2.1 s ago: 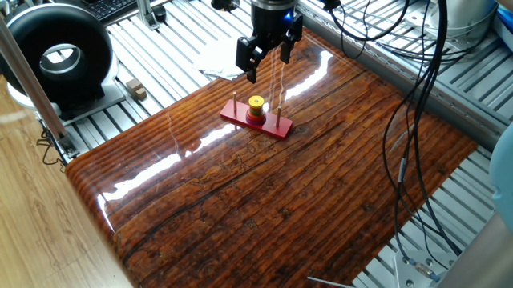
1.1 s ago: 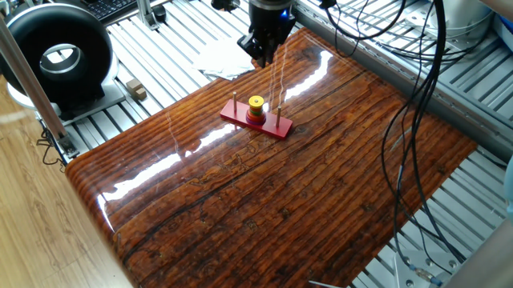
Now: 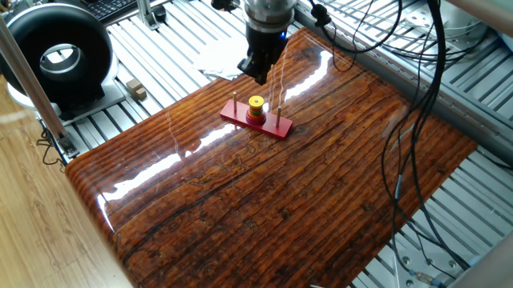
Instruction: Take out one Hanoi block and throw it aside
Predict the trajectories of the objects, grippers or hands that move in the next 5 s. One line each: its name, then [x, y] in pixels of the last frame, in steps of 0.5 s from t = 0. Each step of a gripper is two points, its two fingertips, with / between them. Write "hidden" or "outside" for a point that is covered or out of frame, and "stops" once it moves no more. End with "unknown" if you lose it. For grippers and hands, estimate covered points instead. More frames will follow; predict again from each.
gripper: [260, 82]/[260, 82] [264, 93]/[265, 92] [264, 101]/[264, 101] [273, 106]/[273, 106] [279, 112]/[280, 111] [268, 109]/[269, 109] [261, 101]/[261, 100] [253, 97]/[263, 88] [243, 92]/[255, 80] [240, 97]/[250, 84] [244, 106]/[254, 91]

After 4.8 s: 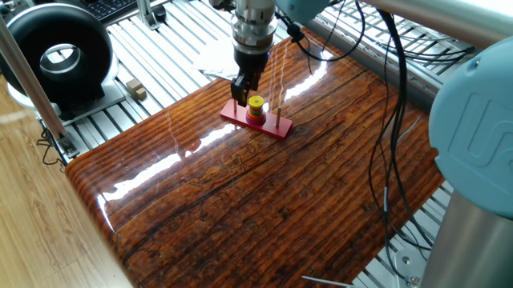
gripper: [242, 105]/[253, 90] [246, 107]/[256, 92] [249, 110]/[259, 96] [253, 110]/[262, 96] stops

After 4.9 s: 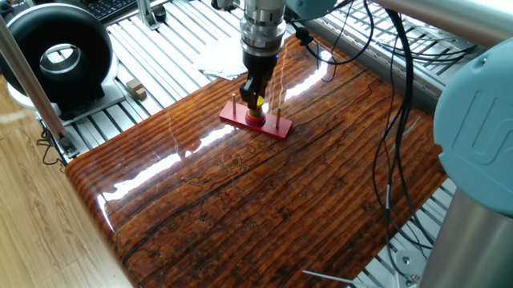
yellow Hanoi disc: [256, 101] [258, 93] [259, 86] [263, 77] [267, 75] [269, 80] [269, 86] [270, 92] stops
gripper: [252, 107]/[258, 99] [253, 103]/[259, 95] [253, 96]/[259, 89] [258, 84]/[263, 77] [265, 79]/[269, 72] [266, 85]/[270, 78] [265, 92]/[269, 84] [264, 98]/[272, 86] [266, 99]/[274, 84] [269, 91]/[275, 82] [265, 81]/[265, 80]

